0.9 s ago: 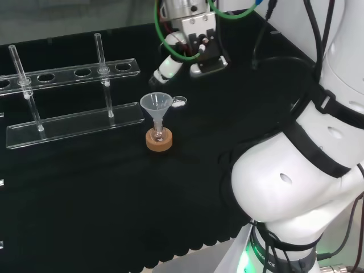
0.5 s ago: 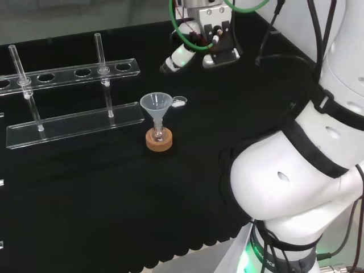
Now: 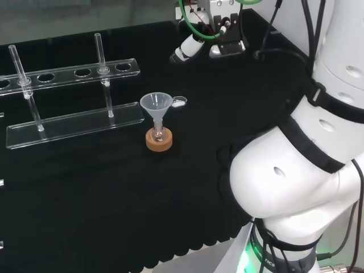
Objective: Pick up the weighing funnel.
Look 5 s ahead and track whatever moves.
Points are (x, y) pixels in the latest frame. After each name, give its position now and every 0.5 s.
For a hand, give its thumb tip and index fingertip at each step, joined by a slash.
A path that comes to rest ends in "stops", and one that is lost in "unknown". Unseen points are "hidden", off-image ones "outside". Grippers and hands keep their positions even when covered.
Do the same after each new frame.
white five-fingered robot hand: (172, 60)/(181, 31) (178, 62)/(184, 35) (183, 65)/(186, 40) (180, 77)/(183, 55) (178, 88)/(180, 67) (176, 98)/(178, 76) (176, 106)/(177, 84) (176, 110)/(177, 89) (175, 109)/(175, 88) (176, 109)/(176, 89) (176, 110)/(176, 91)

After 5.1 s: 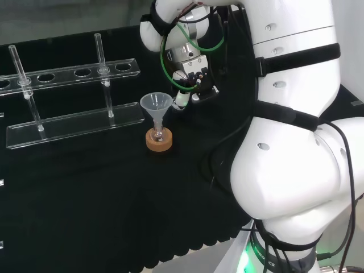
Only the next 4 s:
small glass weighing funnel: (173, 102) (173, 102) (173, 102) (173, 102) (173, 102) (173, 102) (173, 102) (177, 96) (184, 87)
white five-fingered robot hand: (176, 111)/(176, 92) (176, 112)/(177, 94) (177, 112)/(178, 96) (177, 112)/(178, 97) (177, 113)/(179, 99) (177, 112)/(178, 99) (177, 112)/(178, 99) (181, 103)/(183, 91) (190, 94)/(190, 83)

